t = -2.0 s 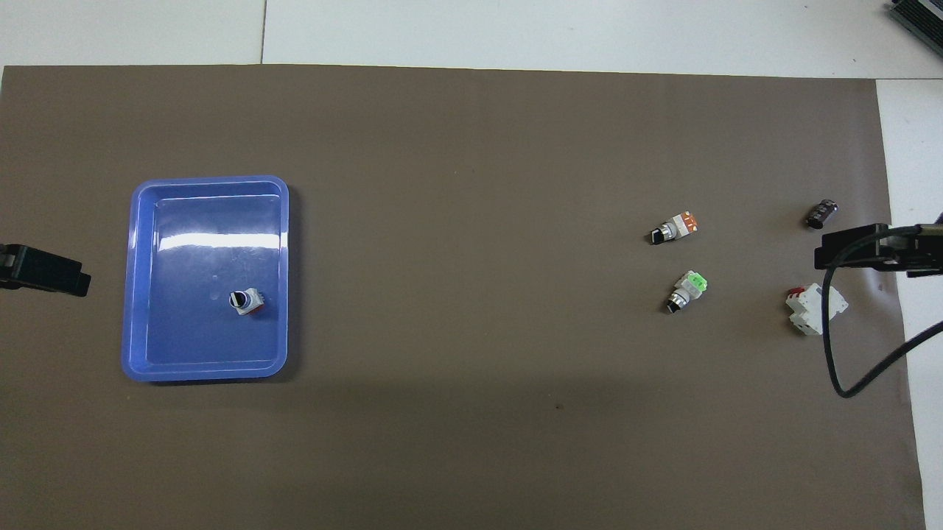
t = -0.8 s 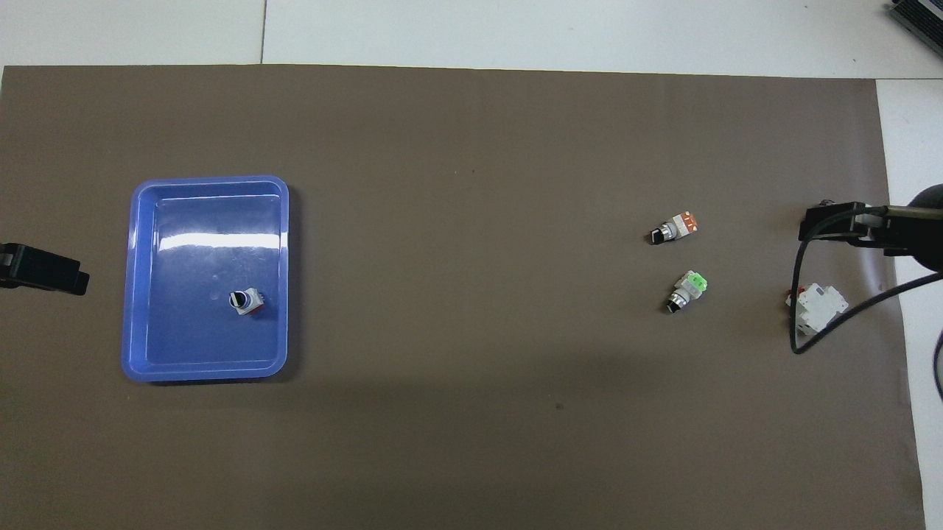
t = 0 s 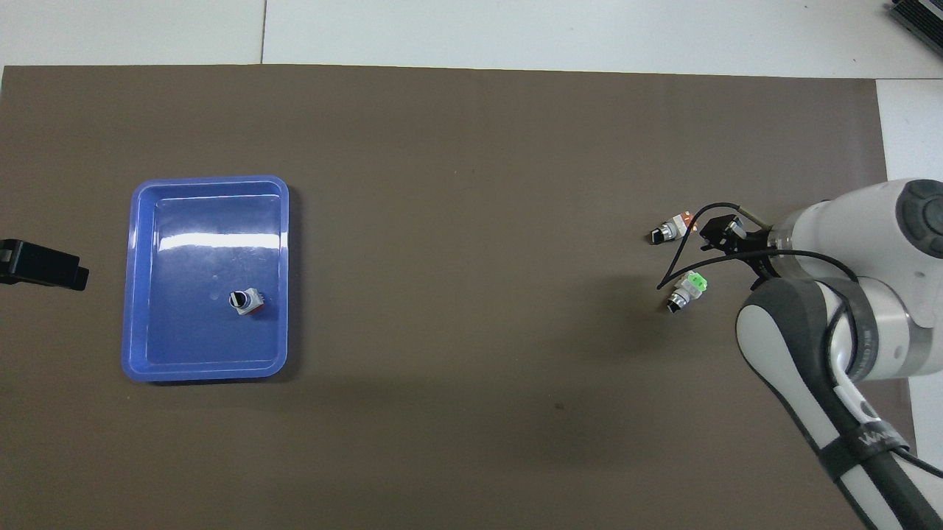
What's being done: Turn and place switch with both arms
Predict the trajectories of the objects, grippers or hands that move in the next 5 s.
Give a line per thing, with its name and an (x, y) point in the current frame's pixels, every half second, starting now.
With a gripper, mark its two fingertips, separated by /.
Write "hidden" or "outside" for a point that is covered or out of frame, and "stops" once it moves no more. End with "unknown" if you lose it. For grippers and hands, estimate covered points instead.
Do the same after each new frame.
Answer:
white and green rotary switch: (687, 292) (687, 292) (684, 292) (643, 280) (557, 253) (469, 266) (414, 257) (393, 260) (393, 259) (390, 264) (368, 266)
robot's left gripper: (76, 278)/outside (79, 276)/outside (80, 276)/outside (78, 273)/outside (110, 257)/(28, 254) (193, 228)/(138, 261) (280, 236)/(235, 271) (330, 286)/(303, 287) (335, 292)/(286, 278) (336, 270)/(313, 253) (355, 273)/(334, 253)
robot's right gripper: (750, 283)/(703, 247) (714, 294)/(677, 256) (690, 300)/(671, 277) (650, 291)/(638, 270) (550, 268)/(544, 237) (460, 290)/(455, 253) (402, 280)/(402, 242) (387, 283)/(388, 244) (387, 282)/(389, 244) (383, 284)/(384, 246) (357, 287)/(361, 248)

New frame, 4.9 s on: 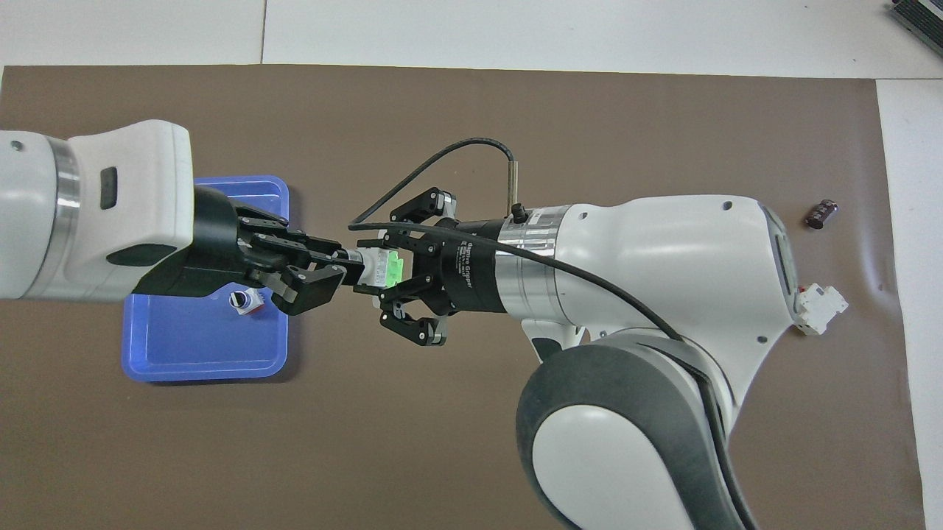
robot's left gripper: (355, 272)/(333, 253) (349, 271)/(334, 256) (341, 264)/(335, 259) (342, 263)/(336, 259) (344, 261)/(337, 261) (347, 263)/(340, 266) (347, 261)/(341, 268) (347, 260)/(342, 268) (347, 255)/(344, 264) stops

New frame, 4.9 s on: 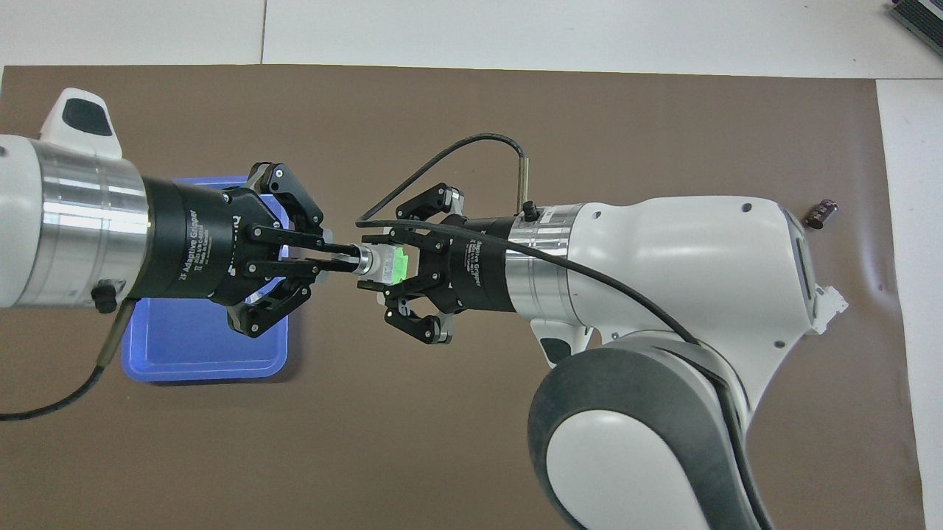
white and green rotary switch: (373, 262) (368, 256) (366, 253) (365, 253) (346, 237) (316, 234) (274, 243) (232, 259) (204, 273) (205, 249) (214, 247)
robot's left gripper: (346, 252)/(344, 262) (341, 246)/(341, 256) (337, 244)/(337, 254) (337, 243)/(338, 253) (319, 231)/(320, 241) (281, 227)/(282, 236) (248, 237)/(248, 245) (199, 248)/(197, 256) (185, 272)/(181, 277) (191, 242)/(187, 247) (199, 239)/(194, 243)
robot's right gripper: (361, 284)/(365, 244) (358, 278)/(362, 239) (355, 276)/(360, 236) (355, 275)/(360, 236) (376, 317)/(378, 229) (458, 304)/(448, 215) (564, 254)/(535, 179) (733, 226)/(671, 193) (866, 223)/(792, 213) (890, 260)/(805, 252) (901, 259)/(814, 257)

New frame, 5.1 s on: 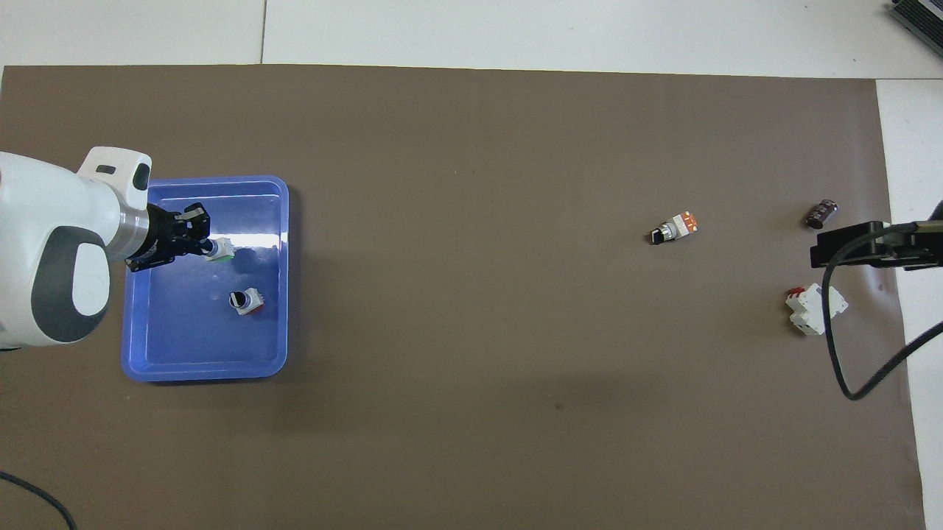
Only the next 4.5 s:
white and green rotary switch: (217, 249) (221, 271) stops
robot's left gripper: (204, 244)/(199, 247) (212, 261)/(197, 268) (185, 217)/(121, 223) (134, 194)/(58, 191) (83, 248)/outside (72, 277)/outside stops

